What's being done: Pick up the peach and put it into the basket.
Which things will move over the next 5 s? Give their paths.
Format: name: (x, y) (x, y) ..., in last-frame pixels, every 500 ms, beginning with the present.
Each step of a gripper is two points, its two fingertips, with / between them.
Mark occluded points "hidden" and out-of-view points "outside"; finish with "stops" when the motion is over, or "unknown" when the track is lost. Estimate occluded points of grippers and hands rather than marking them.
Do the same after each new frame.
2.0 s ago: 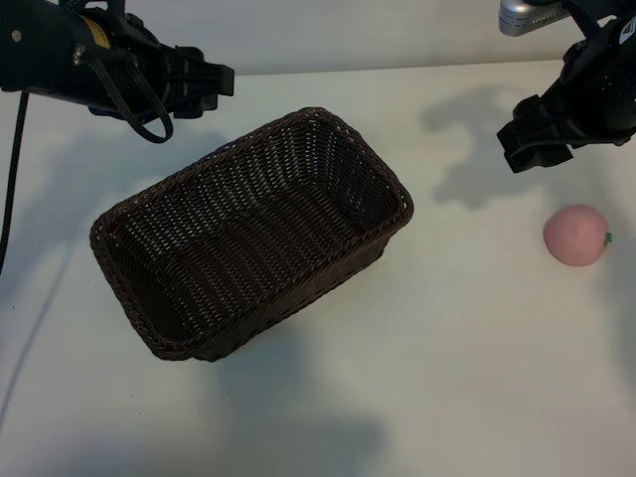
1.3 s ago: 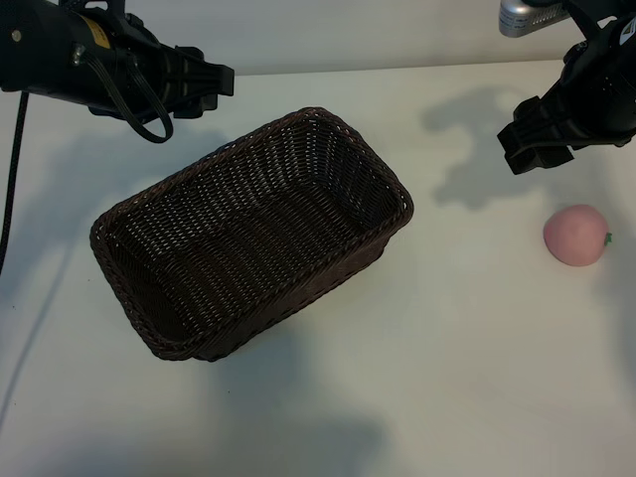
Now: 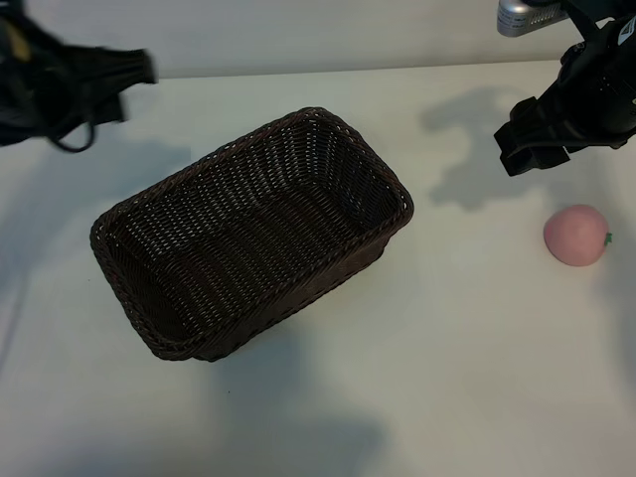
left gripper: (124, 118)/(114, 122) (77, 182)/(70, 188) (86, 223)/(78, 230) (95, 263)/(85, 270) (96, 258)/(86, 265) (110, 262)/(99, 270) (135, 265)/(79, 305) (160, 260)/(109, 301) (171, 261)/(122, 302) (167, 263)/(126, 297) (155, 261)/(126, 285)

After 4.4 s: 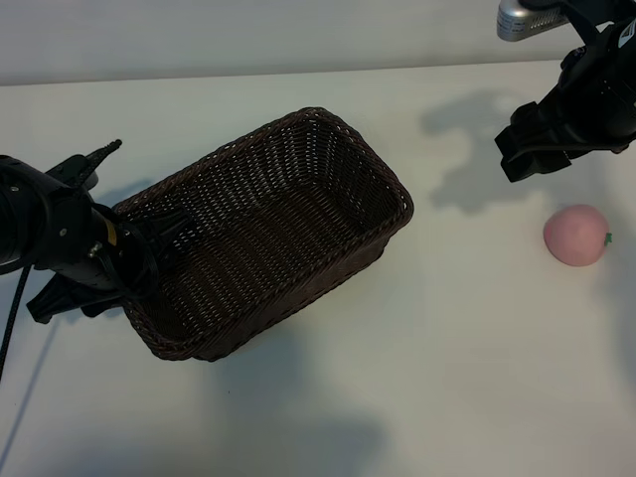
dark brown wicker basket: (252, 234) (254, 230) (255, 227) (259, 222) (272, 210) (273, 188) (275, 169) (297, 163) (327, 164) (327, 185) (328, 191)
left gripper: (171, 263)/(126, 300) (158, 261)/(126, 288) (146, 259)/(126, 276) (137, 255)/(126, 264) (143, 243)/(130, 251) (141, 199)/(128, 205) (147, 158)/(133, 164) (176, 151)/(162, 157) (210, 155)/(196, 160) (219, 173)/(205, 178) (226, 176)/(203, 183)

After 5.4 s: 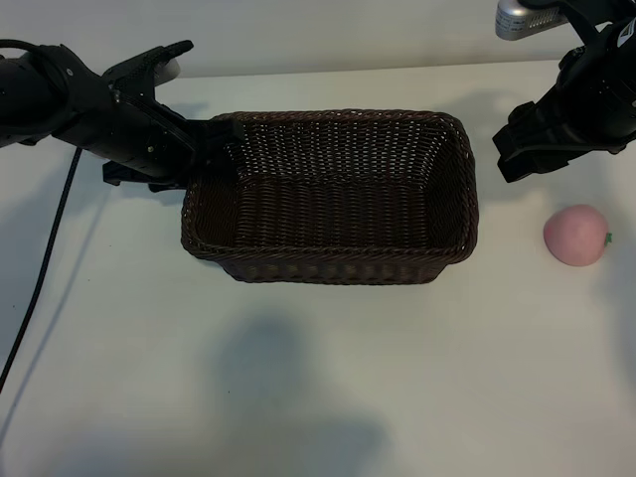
left gripper: (236, 174)/(189, 188) (224, 157)/(174, 174) (89, 109)/(56, 121) outside outside outside outside outside outside outside outside
right gripper: (510, 181)/(541, 173) (510, 181)/(541, 173) (510, 182)/(541, 174) (510, 183)/(542, 175) (510, 183)/(542, 175) (510, 183)/(542, 175) (511, 184)/(542, 176) (510, 181)/(540, 173) (508, 171)/(536, 164) (528, 157)/(548, 153) (549, 178)/(595, 169)

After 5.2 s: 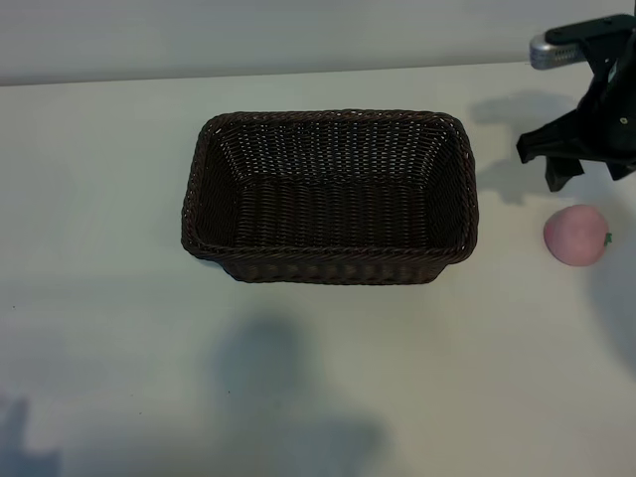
pink peach: (576, 236) (577, 235) (580, 234) (588, 236) (608, 207) (622, 161) (548, 154) (429, 168) (397, 191) (381, 207) (367, 221)
right gripper: (554, 191)/(615, 180) (552, 220)/(612, 211) (549, 229)/(604, 222) (574, 230)/(606, 224) (603, 202)/(625, 196) (621, 156)/(634, 150) (546, 148)/(562, 141) (425, 161)/(446, 153) (393, 186)/(415, 178) (373, 204)/(402, 194) (369, 202)/(418, 190)

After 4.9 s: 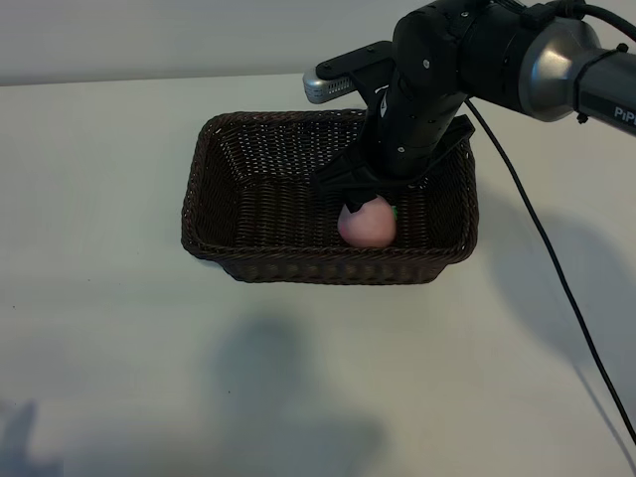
right gripper: (352, 212)/(399, 199) (459, 151)/(513, 141) (568, 112)/(601, 105) (631, 103)/(634, 97) outside outside outside outside outside outside outside

